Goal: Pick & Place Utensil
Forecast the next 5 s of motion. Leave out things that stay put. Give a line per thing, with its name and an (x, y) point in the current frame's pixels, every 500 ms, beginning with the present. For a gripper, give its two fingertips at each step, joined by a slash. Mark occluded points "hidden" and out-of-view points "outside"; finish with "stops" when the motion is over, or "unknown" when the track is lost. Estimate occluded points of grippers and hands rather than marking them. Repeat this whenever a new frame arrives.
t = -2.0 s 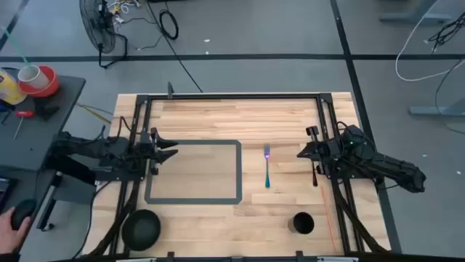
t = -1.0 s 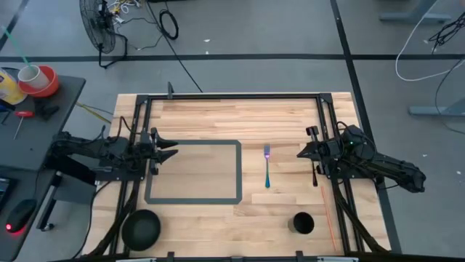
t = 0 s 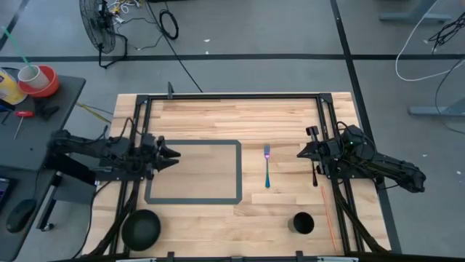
black bowl: (141, 230) (141, 230) (141, 230) (141, 230) (141, 230) (141, 230) (141, 229) (142, 228) (144, 226) (154, 215) (180, 196)
robot's left gripper: (182, 156)/(180, 162) (188, 189)/(185, 194) (180, 214)/(177, 219) (167, 232)/(168, 240) (156, 240)/(157, 248) (150, 237)/(153, 245) (150, 240)/(152, 248) (148, 241)/(150, 249) (148, 245)/(148, 246) (147, 239)/(147, 239) (173, 214)/(172, 215)

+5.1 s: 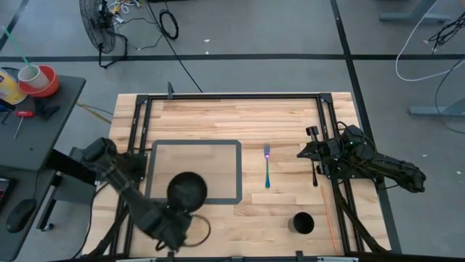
black bowl: (187, 192) (189, 160) (190, 164) (191, 164) stops
robot's left gripper: (178, 208)/(177, 208) (184, 178)/(184, 178) (186, 180)/(186, 180) (187, 181)/(186, 181) (187, 180)/(186, 181) (188, 182)/(188, 182) (187, 183)/(186, 185) (187, 181)/(185, 187) (187, 177)/(184, 187) (194, 175)/(191, 186) (190, 184)/(186, 195)
robot's right gripper: (297, 157)/(297, 156) (297, 157)/(297, 156) (297, 157)/(297, 156) (297, 157)/(297, 156) (297, 157)/(297, 156) (297, 157)/(297, 156) (297, 157)/(297, 156) (297, 157)/(297, 156) (297, 157)/(297, 156) (296, 153)/(296, 152) (299, 145)/(299, 144)

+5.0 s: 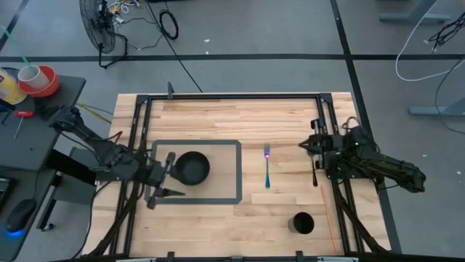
black cup: (301, 223) (301, 223) (301, 223) (301, 223) (301, 223) (301, 223) (301, 223) (301, 223) (292, 219) (276, 211) (242, 161)
robot's left gripper: (190, 184)/(186, 195) (196, 214)/(191, 225) (215, 207)/(212, 218) (238, 205)/(237, 216) (243, 205)/(242, 216) (245, 200)/(246, 211) (252, 206)/(253, 217) (252, 206)/(253, 216) (252, 205)/(253, 215) (241, 210)/(242, 221) (230, 221)/(229, 232)
robot's right gripper: (299, 145)/(299, 144) (314, 141)/(313, 141) (303, 156)/(302, 155) (294, 179)/(294, 178) (315, 217)/(315, 216) (327, 228)/(325, 224) (321, 241)/(316, 222) (310, 236)/(305, 214) (303, 240)/(298, 218) (283, 226)/(280, 207) (239, 162)/(241, 145)

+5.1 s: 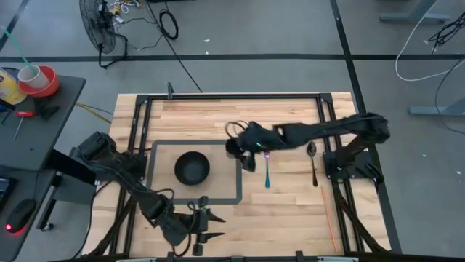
black cup: (235, 149) (226, 147) (227, 145) (227, 145) (227, 146) (224, 146) (223, 146) (225, 147) stops
robot's left gripper: (225, 223)/(224, 234) (209, 212)/(209, 224) (209, 211)/(210, 222) (213, 203)/(214, 214) stops
robot's right gripper: (234, 158)/(236, 142) (224, 151)/(228, 137) (226, 151)/(230, 138) (225, 154)/(230, 137) (226, 155)/(231, 139) (223, 153)/(228, 139) (222, 153)/(226, 139) (225, 157)/(229, 141) (229, 159)/(232, 143) (244, 162)/(246, 145) (284, 187)/(291, 169)

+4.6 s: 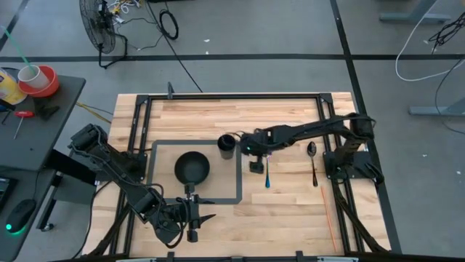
orange straw: (328, 218) (328, 218) (328, 218) (328, 218) (328, 218) (325, 220) (286, 187) (251, 152) (232, 121) (227, 129) (227, 131)
robot's right gripper: (251, 165)/(253, 147) (290, 192)/(299, 175) (323, 200)/(332, 188) (323, 207)/(329, 200) (322, 207)/(323, 205) (315, 206)/(316, 205) (284, 204)/(285, 203) (245, 143)/(245, 142) (231, 114)/(231, 114) (225, 124)/(227, 122) (238, 131)/(244, 121)

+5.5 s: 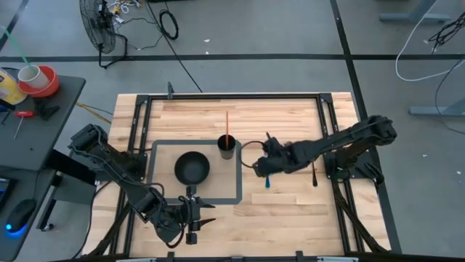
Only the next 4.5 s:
iridescent fork: (267, 166) (267, 166) (268, 166) (269, 169) (266, 178) (260, 184) (253, 183) (247, 183) (245, 184) (240, 186)
robot's left gripper: (215, 207)/(216, 218) (215, 207)/(216, 218) (216, 201)/(217, 212) (216, 200)/(217, 211) (216, 200)/(218, 210) (223, 196)/(225, 205) (233, 183)/(237, 194) (237, 186)/(240, 196) (238, 193)/(239, 200) (237, 199)/(237, 199)
robot's right gripper: (260, 159)/(269, 153) (263, 163)/(270, 160) (264, 163)/(268, 161) (265, 164)/(266, 164) (258, 176)/(258, 175) (257, 189)/(257, 188) (249, 189)/(249, 189) (242, 187)/(242, 187) (239, 189)/(238, 189) (235, 193)/(234, 191)

